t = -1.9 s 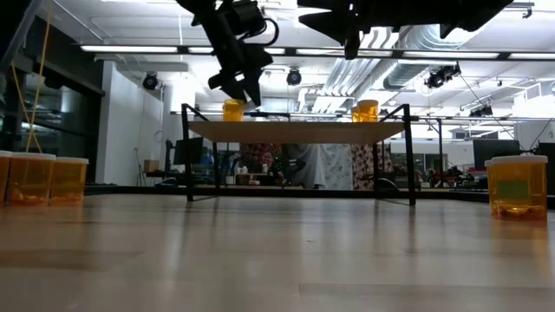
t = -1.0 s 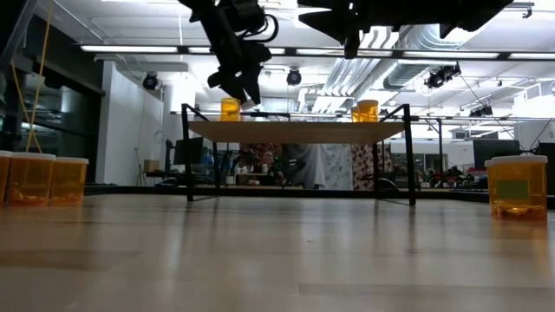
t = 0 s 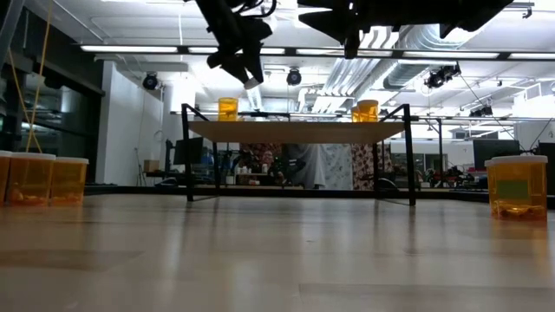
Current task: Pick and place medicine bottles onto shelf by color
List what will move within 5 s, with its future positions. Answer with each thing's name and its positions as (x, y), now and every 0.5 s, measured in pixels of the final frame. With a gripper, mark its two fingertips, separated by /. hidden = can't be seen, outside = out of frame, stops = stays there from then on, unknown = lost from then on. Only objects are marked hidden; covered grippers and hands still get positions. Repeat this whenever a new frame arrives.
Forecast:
white bottle cap: (251, 83) (247, 89) (243, 94) (242, 91) (234, 74) (221, 79) (221, 87) (220, 94) (230, 92) (239, 89) (245, 102)
robot's left gripper: (251, 85)/(261, 82) (238, 99)/(248, 98) (238, 99)/(248, 97) (241, 98)/(251, 96) (225, 79)/(234, 74) (218, 87)/(229, 78) (220, 99)/(231, 91) (218, 100)/(230, 94) (226, 98)/(237, 92) (237, 93)/(246, 89) (245, 104)/(255, 102)

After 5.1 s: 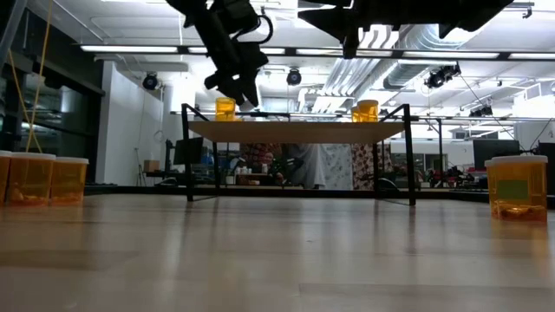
amber pill bottle: (225, 112) (224, 112) (211, 109) stops
white bottle cap: (246, 106) (244, 104) (231, 101) (242, 74) (254, 47) (266, 39) (255, 34) (230, 49) (211, 79) (208, 90) (212, 93)
robot's left gripper: (246, 107)/(256, 105) (243, 106)/(253, 104) (231, 102)/(240, 101) (243, 68)/(250, 63) (259, 39)/(259, 45) (272, 36)/(275, 42) (259, 31)/(260, 38) (225, 56)/(233, 49) (214, 93)/(224, 85) (204, 97)/(214, 92) (213, 99)/(224, 92)
robot's right gripper: outside/(299, 15) outside/(299, 14) outside/(299, 14) outside/(299, 14) (298, 0)/(297, 18) (295, 11)/(296, 28) (295, 14)/(296, 30) (296, 23)/(297, 40) stops

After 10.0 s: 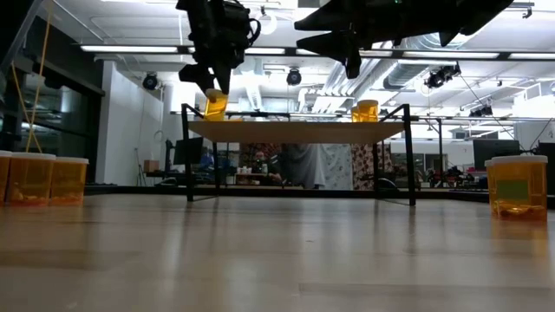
robot's left gripper: (214, 103)/(225, 96) (217, 102)/(227, 96) (219, 102)/(230, 95) (221, 105)/(231, 98) (218, 107)/(228, 101) (218, 107)/(229, 101) (217, 108)/(227, 102) (218, 108)/(229, 101) (227, 98)/(238, 90) (241, 77)/(249, 70) (234, 65)/(234, 64)

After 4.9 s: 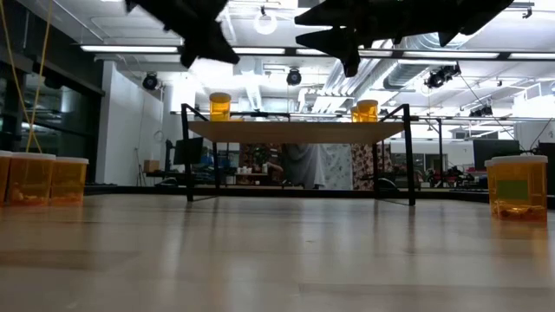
robot's left gripper: (238, 61)/(238, 61) (233, 79)/(233, 79) (233, 92)/(233, 92) (232, 93)/(232, 93) (230, 94)/(230, 94) (232, 101)/(232, 101) (232, 103)/(232, 103) (231, 104)/(231, 104) (235, 95)/(235, 95) (233, 92)/(233, 92) (231, 99)/(231, 99)

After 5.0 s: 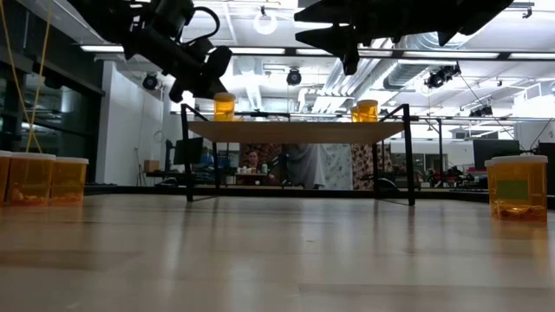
robot's left gripper: (231, 99)/(231, 99) (230, 102)/(230, 102) (236, 92)/(236, 92) (238, 94)/(238, 94) (237, 92)/(237, 92) (233, 96)/(233, 96) (233, 101)/(233, 101) (232, 103)/(232, 103) (234, 86)/(234, 86) (235, 62)/(236, 62) (236, 108)/(246, 105)

